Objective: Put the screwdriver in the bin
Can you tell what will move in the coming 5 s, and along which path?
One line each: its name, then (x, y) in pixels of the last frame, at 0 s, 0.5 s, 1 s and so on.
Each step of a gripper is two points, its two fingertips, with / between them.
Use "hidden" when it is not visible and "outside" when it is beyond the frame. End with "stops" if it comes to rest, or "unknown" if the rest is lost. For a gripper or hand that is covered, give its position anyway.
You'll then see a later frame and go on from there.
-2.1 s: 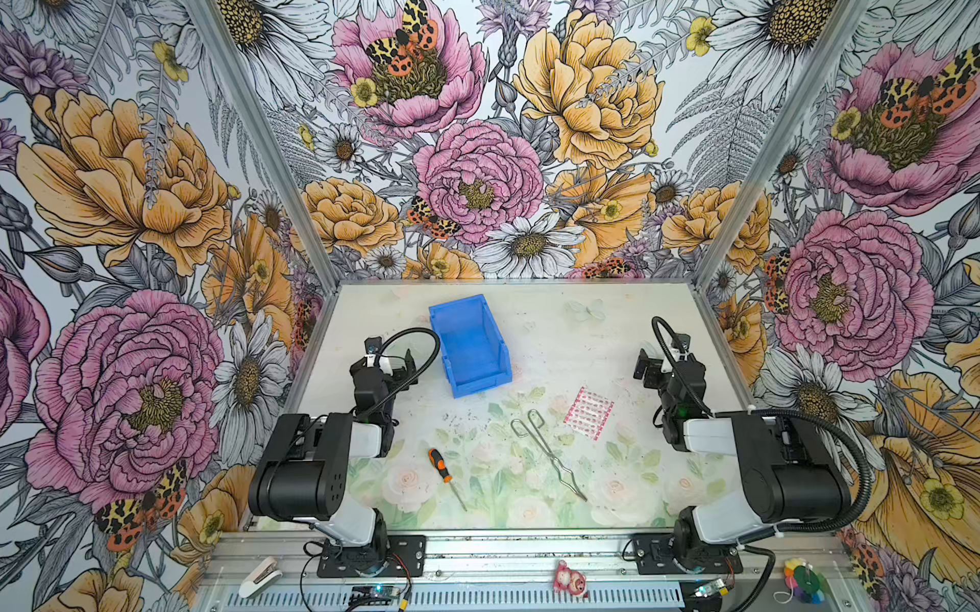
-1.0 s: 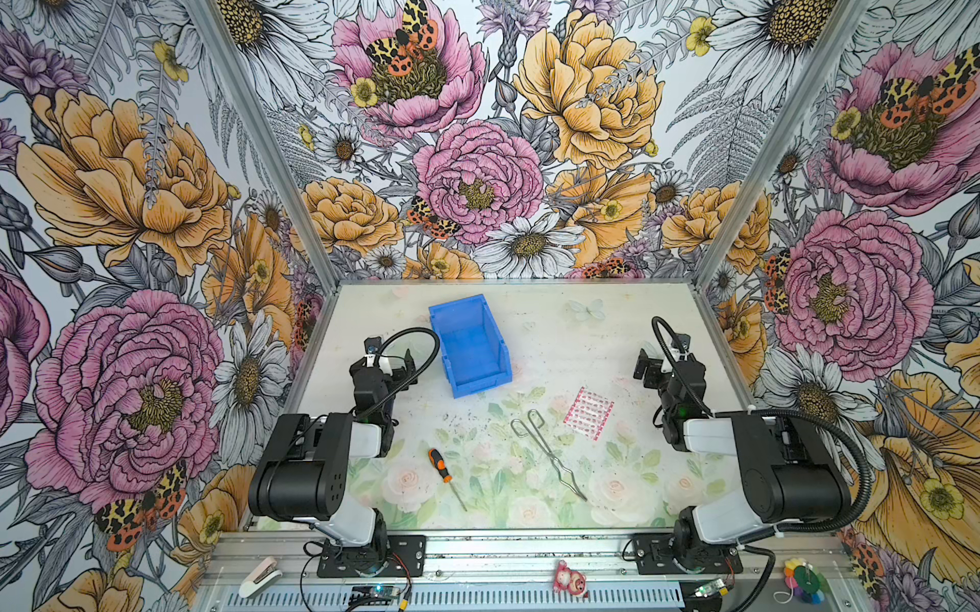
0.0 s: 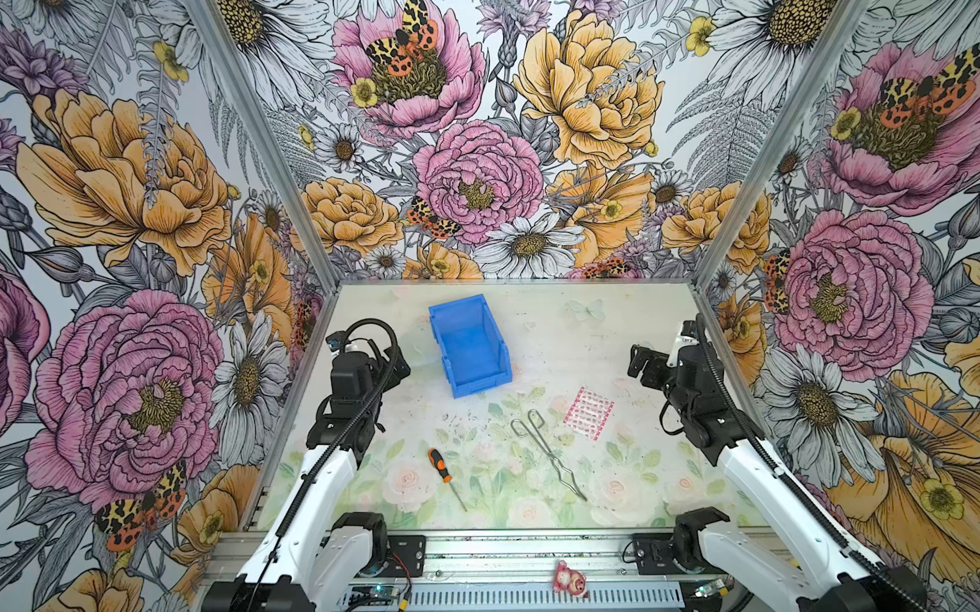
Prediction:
orange and black screwdriver: (444, 474) (444, 474) (444, 474) (444, 474) (444, 474) (448, 460) (462, 413) (473, 369) (472, 352) (476, 354) (481, 355)
left gripper: (363, 350)/(395, 347) (410, 413)/(439, 409) (420, 454)/(447, 445) (423, 468)/(450, 457) (427, 474)/(451, 464) (439, 459)/(451, 453) (452, 410)/(464, 405) (463, 365)/(475, 360) (464, 349)/(475, 344) (468, 351)/(479, 346) (471, 353)/(486, 348)
right gripper: (632, 347)/(665, 350) (565, 407)/(593, 398) (534, 447)/(560, 431) (527, 445)/(553, 430) (525, 444)/(551, 428) (524, 435)/(551, 420) (536, 412)/(562, 400) (544, 393)/(572, 382) (536, 391)/(563, 379) (524, 388)/(553, 375) (526, 386)/(553, 373)

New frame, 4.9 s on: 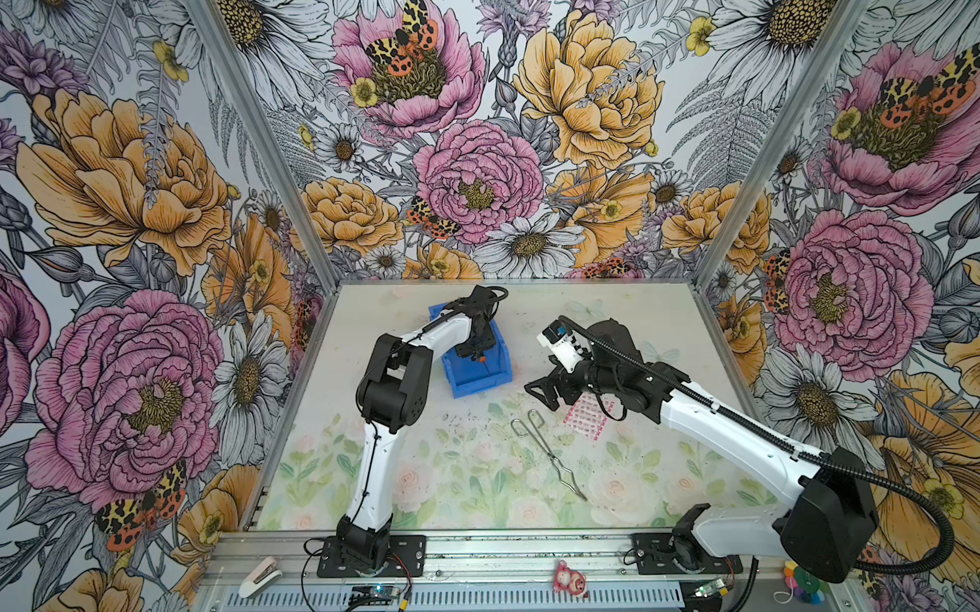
left gripper: (472, 353)/(484, 349) (470, 355)/(495, 346) (469, 372)/(498, 363) (439, 384)/(467, 381) (387, 390)/(418, 389) (369, 384)/(400, 382) (362, 382)/(393, 380) (365, 380)/(396, 379) (364, 372)/(397, 370) (364, 356)/(398, 355) (368, 353)/(401, 352)
right gripper: (525, 387)/(553, 373) (531, 385)/(559, 373) (547, 396)/(574, 386) (568, 379)/(597, 375) (613, 379)/(643, 384) (652, 386)/(681, 398) (658, 382)/(688, 393) (648, 375)/(680, 381) (639, 365)/(671, 367) (635, 359)/(668, 361) (634, 356)/(666, 358)

